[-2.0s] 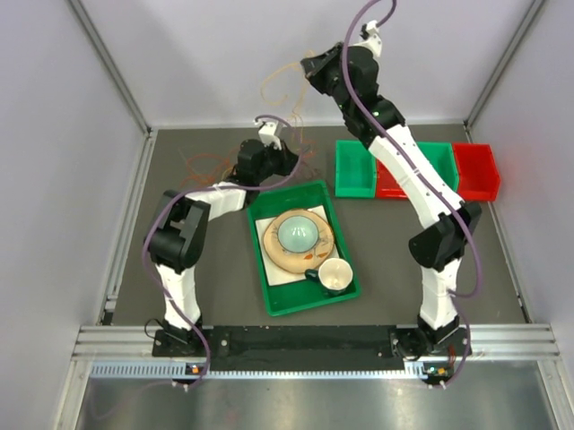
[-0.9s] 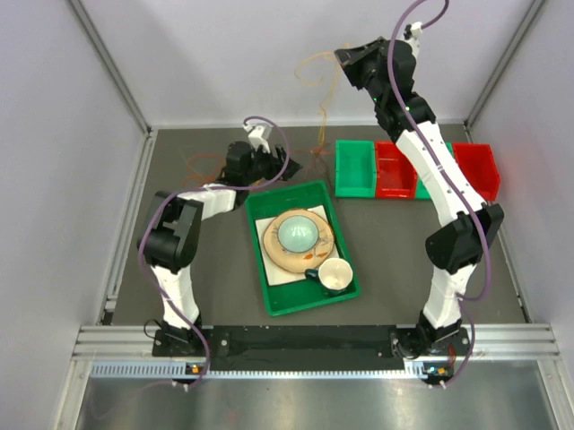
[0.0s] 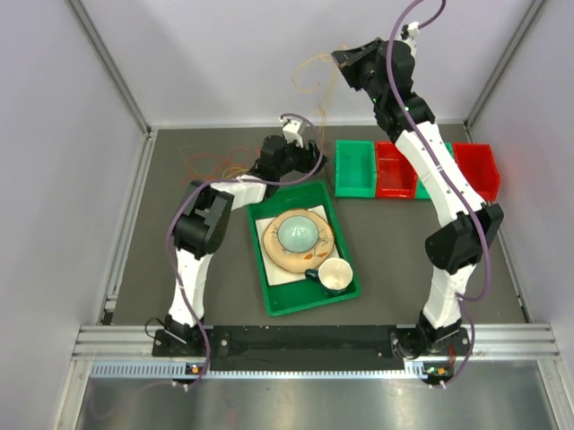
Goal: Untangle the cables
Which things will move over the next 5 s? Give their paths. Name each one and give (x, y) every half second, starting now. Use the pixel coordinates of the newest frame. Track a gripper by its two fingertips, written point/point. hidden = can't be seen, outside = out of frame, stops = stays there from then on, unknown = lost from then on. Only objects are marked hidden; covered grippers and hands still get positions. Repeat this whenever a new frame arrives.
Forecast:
yellow cable: (319, 90) (319, 90) (318, 90) (312, 91) (318, 96) (335, 112) (343, 104) (359, 93) (397, 119) (416, 124) (405, 116)
orange cable: (291, 159) (291, 159) (289, 160) (268, 160) (247, 154) (239, 150) (237, 126) (249, 79) (237, 84) (244, 116) (269, 154)
dark brown cable: (312, 166) (312, 166) (309, 166) (285, 165) (254, 162) (227, 161) (198, 133) (151, 61) (147, 68) (158, 89) (193, 133)
robot's left gripper: (313, 154)/(329, 158) (320, 145)/(333, 150) (323, 151)/(323, 151) (292, 158)/(292, 158) (251, 139)/(251, 139) (225, 141)/(225, 141) (185, 106)/(185, 106) outside outside (101, 22)/(101, 22) (179, 107)/(205, 101)
robot's right gripper: (334, 54)/(334, 54) (332, 55)/(332, 55) (332, 55)/(332, 55) (342, 56)/(342, 56) (361, 68)/(361, 68) (382, 89)/(382, 89) (383, 90)/(383, 90) (413, 89)/(413, 89) (433, 108)/(433, 108) (482, 99)/(482, 99) (437, 62)/(437, 62)

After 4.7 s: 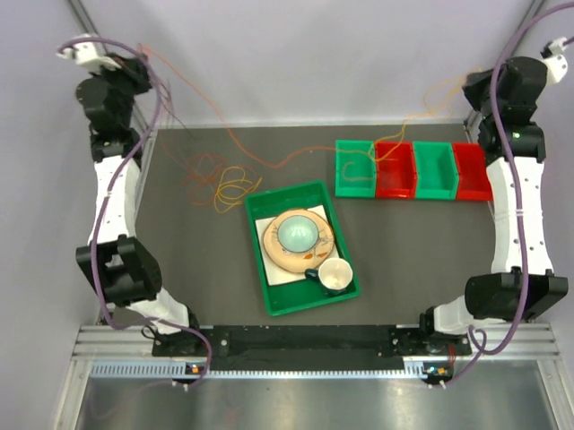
yellow cable: (418, 118) (393, 114) (376, 115) (373, 115) (372, 115) (370, 109) (367, 100) (386, 109) (415, 128) (432, 134) (464, 140)
orange cable: (255, 143) (283, 164) (284, 170) (283, 170) (283, 170) (276, 161) (265, 144) (242, 133) (214, 124) (209, 126) (212, 128)
dark brown cable: (169, 106) (215, 159) (224, 170) stops
robot's left gripper: (145, 56)/(145, 56) (223, 125)/(247, 128) (311, 136)/(327, 150) (332, 135)/(346, 152) (337, 144)/(349, 162) (343, 152)/(343, 152) (310, 145)/(310, 145) (188, 72)/(188, 72) (170, 80)/(170, 80) (181, 91)/(181, 91) (189, 94)/(189, 94)
robot's right gripper: (472, 77)/(472, 77) (419, 68)/(419, 68) (406, 67)/(406, 67) (404, 67)/(404, 67) (403, 67)/(403, 67) (402, 67)/(402, 67) (406, 68)/(406, 68) (422, 78)/(422, 78) (453, 87)/(453, 87) (476, 79)/(476, 79) (521, 76)/(521, 76)

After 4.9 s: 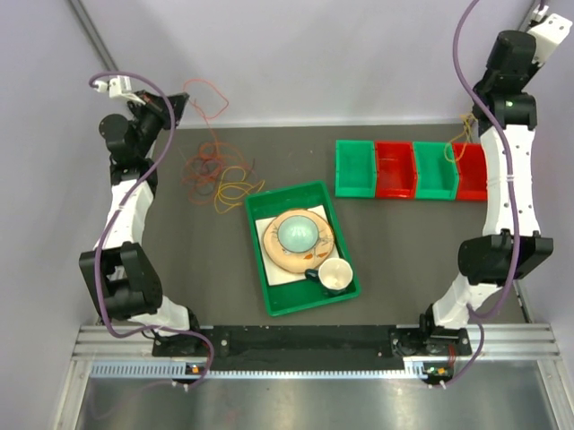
yellow cable: (461, 138) (474, 150) (468, 163) (469, 172) stops
orange cable: (211, 127) (216, 132) (224, 136) (229, 135) stops
green tray with dishes: (302, 248) (302, 248) (302, 248) (302, 248) (302, 248) (302, 248) (302, 248) (303, 250) (303, 252) (303, 258) (303, 262)
robot's left gripper: (187, 94)/(187, 94) (197, 103)/(197, 103) (212, 108)/(212, 108) (220, 107)/(220, 107) (237, 115)/(237, 115) (229, 117)/(229, 117) (219, 110)/(219, 110) (220, 113)/(220, 113) stops
robot's right gripper: (514, 76)/(514, 76) (529, 97)/(529, 97) (501, 141)/(501, 141) (484, 140)/(499, 147) (450, 113)/(467, 121) (338, 161)/(354, 162) (299, 156)/(314, 157) (307, 181)/(321, 183) (312, 183)/(326, 185) (317, 189)/(330, 192) (320, 193)/(333, 196)

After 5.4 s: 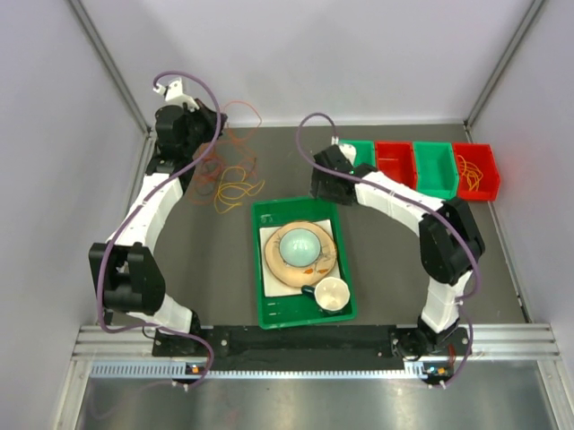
yellow cable: (235, 189) (235, 189) (235, 189) (242, 186) (272, 160) (297, 134) (353, 115) (428, 131) (454, 158) (464, 154) (472, 152)
orange cable: (233, 139) (242, 134) (224, 136) (216, 140) (213, 144) (215, 155) (215, 160) stops
dark brown cable: (224, 170) (224, 170) (224, 170) (224, 171) (226, 172) (233, 174) stops
robot's left gripper: (226, 116)/(226, 116) (253, 94)/(253, 94) (201, 105)/(201, 105) (193, 115)/(193, 115) (182, 121)/(182, 121) (193, 153)/(216, 142) (199, 140)/(221, 130) (201, 140)/(223, 130) (202, 141)/(224, 130) (211, 132)/(233, 122) (219, 128)/(242, 119)
robot's right gripper: (316, 194)/(337, 198) (303, 161)/(326, 165) (263, 181)/(284, 183) (265, 185)/(265, 185) (291, 103)/(291, 103) (322, 44)/(322, 44) (371, 52)/(371, 52) (459, 72)/(459, 72) (501, 110)/(501, 110) (525, 97)/(525, 97) (543, 86)/(543, 86)

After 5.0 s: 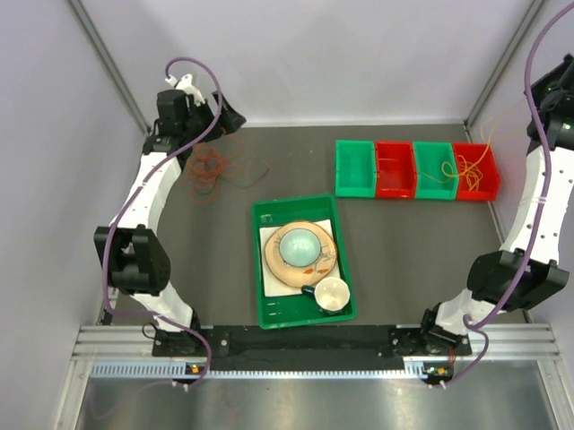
yellow cable: (473, 152) (475, 143) (487, 123) (493, 121) (501, 120) (513, 121) (510, 115) (506, 118) (508, 122) (510, 116) (514, 117)
robot's left gripper: (220, 128)/(244, 119) (228, 128)/(252, 119) (228, 126)/(252, 118) (228, 126)/(253, 118) (229, 127)/(254, 120) (231, 128)/(256, 121) (237, 126)/(263, 120) (242, 130)/(267, 124) stops
robot's right gripper: (544, 82)/(544, 82) (538, 70)/(538, 70) (560, 31)/(560, 31) (558, 39)/(558, 39) (572, 20)/(572, 20) outside outside outside outside outside outside

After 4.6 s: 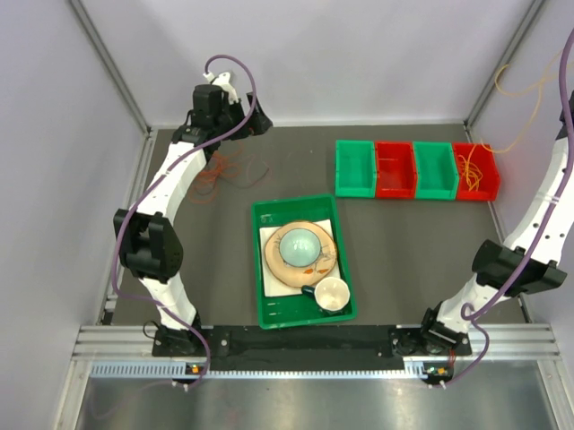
yellow cable: (511, 114) (516, 118) (500, 136) (488, 159) (474, 162) (462, 158) (466, 162) (467, 174) (466, 183) stops
robot's left gripper: (246, 129)/(271, 124) (247, 129)/(272, 124) (248, 130)/(273, 124) (251, 130)/(276, 125) (251, 133)/(276, 129) (252, 134)/(277, 129) (254, 135)/(279, 131) (256, 137)/(280, 133) (256, 138)/(281, 134) stops
robot's right gripper: outside outside (548, 72)/(548, 72) (528, 103)/(528, 103) (502, 118)/(502, 118) (493, 142)/(493, 142) (489, 154)/(490, 154) (476, 148)/(495, 161) (470, 153)/(487, 166) (471, 189)/(480, 206) (467, 186)/(471, 199)

